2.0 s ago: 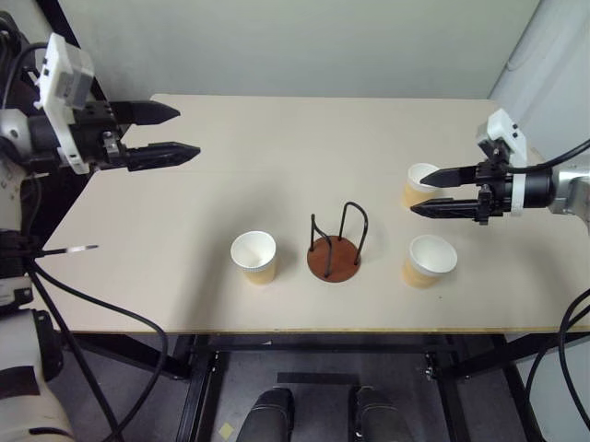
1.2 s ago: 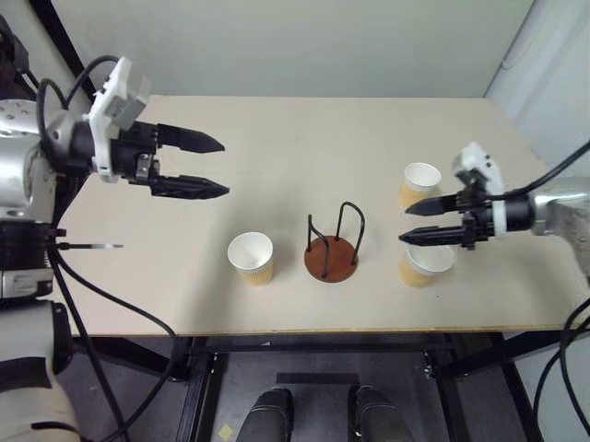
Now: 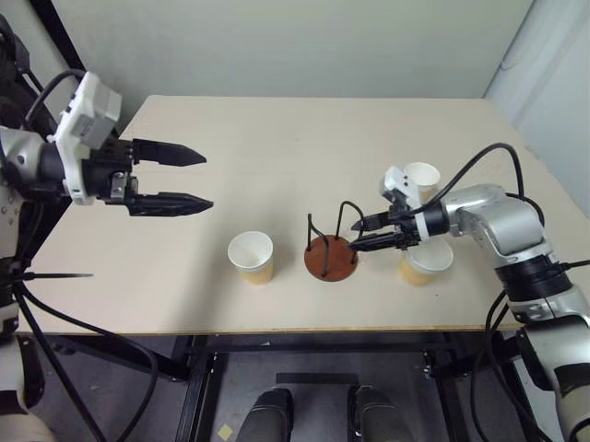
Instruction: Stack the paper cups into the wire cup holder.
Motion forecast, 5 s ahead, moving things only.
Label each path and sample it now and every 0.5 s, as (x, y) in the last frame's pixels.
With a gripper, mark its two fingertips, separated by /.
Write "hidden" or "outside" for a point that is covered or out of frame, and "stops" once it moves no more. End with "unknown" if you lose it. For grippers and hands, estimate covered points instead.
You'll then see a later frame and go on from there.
wire cup holder with wooden base: (335, 246) (336, 229) (342, 218) stops
tan and white paper cup: (419, 186) (418, 185) (418, 185) (418, 185) (418, 185) (418, 186) (418, 186) (419, 183) (402, 120) (344, 157) (351, 166)
left gripper: (207, 160)/(214, 203) (203, 175)/(209, 217) (206, 175)/(211, 219) (211, 174)/(217, 219) (210, 170)/(216, 214) (207, 166)/(213, 209) (204, 161)/(211, 203) (204, 161)/(211, 203) (203, 162)/(209, 205) (206, 157)/(213, 200) (207, 155)/(215, 199)
right gripper: (350, 228)/(348, 246) (348, 216)/(346, 221) (358, 207)/(357, 211) (372, 205)/(361, 221) (382, 197)/(373, 221) (394, 190)/(390, 216) (406, 182)/(407, 212) (408, 187)/(409, 197) (407, 121)/(398, 134) (353, 159)/(348, 175) (356, 170)/(353, 182)

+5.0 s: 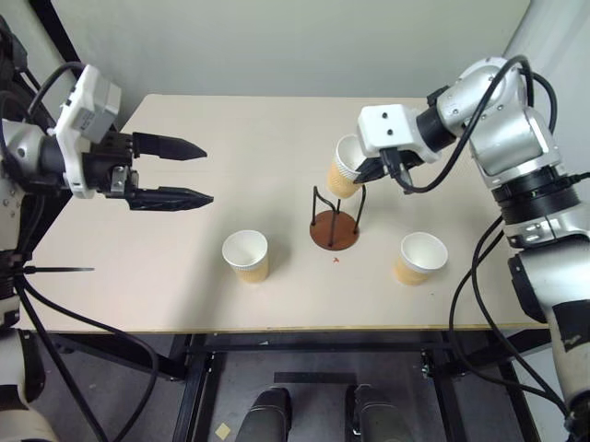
tan and white paper cup: (351, 166) (350, 179) (336, 208) (336, 208) (336, 208) (336, 208) (336, 208) (336, 208) (338, 208) (343, 208) (349, 208)
tan and white paper cup: (246, 256) (246, 256) (246, 256) (246, 256) (246, 256) (246, 256) (246, 256) (243, 248) (246, 216) (268, 163) (307, 140)
tan and white paper cup: (421, 258) (421, 258) (421, 258) (421, 258) (421, 258) (421, 258) (421, 258) (421, 258) (423, 258) (428, 259) (434, 261)
left gripper: (207, 155)/(215, 199) (207, 155)/(215, 199) (207, 155)/(215, 199) (227, 190)/(228, 241) (237, 226)/(226, 276) (244, 232)/(230, 279) (252, 239)/(235, 282) (246, 250)/(240, 269) (242, 222)/(246, 235) (254, 163)/(268, 183) (296, 138)/(307, 161)
right gripper: (356, 170)/(353, 182) (354, 185)/(352, 195) (344, 173)/(360, 215) (338, 179)/(350, 226) (353, 177)/(366, 227) (361, 176)/(375, 227) (370, 175)/(383, 227) (370, 171)/(382, 222) (376, 163)/(384, 210) (385, 154)/(386, 197) (385, 158)/(381, 202)

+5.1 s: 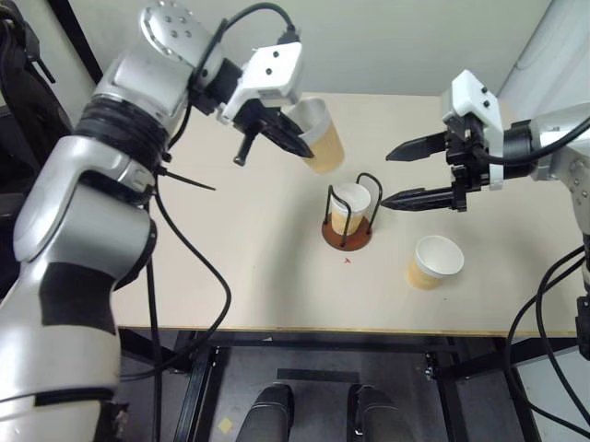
wire cup holder with wooden base: (350, 215) (356, 215) (360, 215) (364, 215) stops
tan and white paper cup: (350, 208) (357, 208) (360, 208) (364, 208) (368, 208) stops
tan and white paper cup: (314, 135) (333, 150) (342, 152) (351, 148) (363, 144) (374, 139) (376, 150) (375, 161) (373, 172) (373, 183) (373, 195)
tan and white paper cup: (435, 262) (441, 261) (446, 262) (449, 263) stops
left gripper: (304, 134)/(314, 157) (325, 150)/(332, 170) (336, 154)/(341, 173) (346, 151)/(351, 170) (357, 148)/(362, 165) (369, 145)/(372, 161) (370, 155)/(373, 171) (369, 165)/(372, 181) (369, 176)/(371, 191) (377, 161)/(376, 186) (389, 139)/(383, 177)
right gripper: (385, 158)/(380, 203) (396, 155)/(381, 201) (400, 163)/(383, 208) (403, 162)/(385, 207) (405, 162)/(387, 206) (407, 161)/(388, 205) (421, 162)/(401, 205) (439, 164)/(417, 204) (456, 165)/(433, 203) (457, 170)/(435, 209) (458, 174)/(437, 213)

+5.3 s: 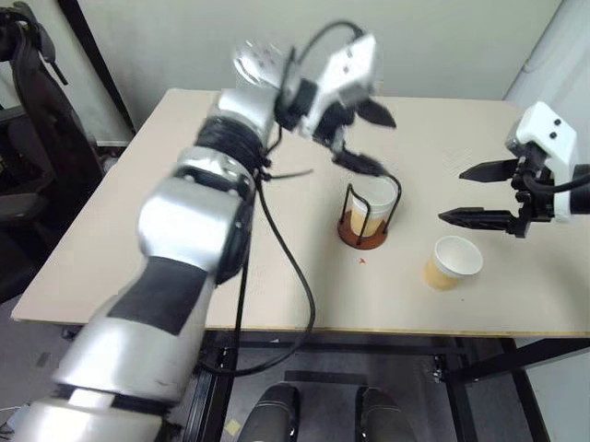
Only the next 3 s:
wire cup holder with wooden base: (367, 215) (365, 215) (361, 214) (360, 214) (359, 213) stops
tan and white paper cup: (370, 210) (368, 210) (364, 209) (363, 209) (361, 208) stops
tan and white paper cup: (372, 202) (371, 202) (366, 202) (365, 202) (363, 201) stops
tan and white paper cup: (453, 262) (450, 262) (444, 259) (440, 257) (418, 226) (391, 188) (373, 167)
left gripper: (396, 126)/(388, 172) (294, 101)/(293, 148) (247, 112)/(249, 156) (233, 120)/(237, 164) (227, 126)/(232, 169) (224, 131)/(229, 173) (221, 134)/(228, 176)
right gripper: (458, 177)/(438, 215) (454, 221)/(445, 263) (445, 246)/(444, 287) (443, 256)/(434, 278) (423, 228)/(412, 246) (397, 191)/(388, 209) (380, 169)/(372, 190)

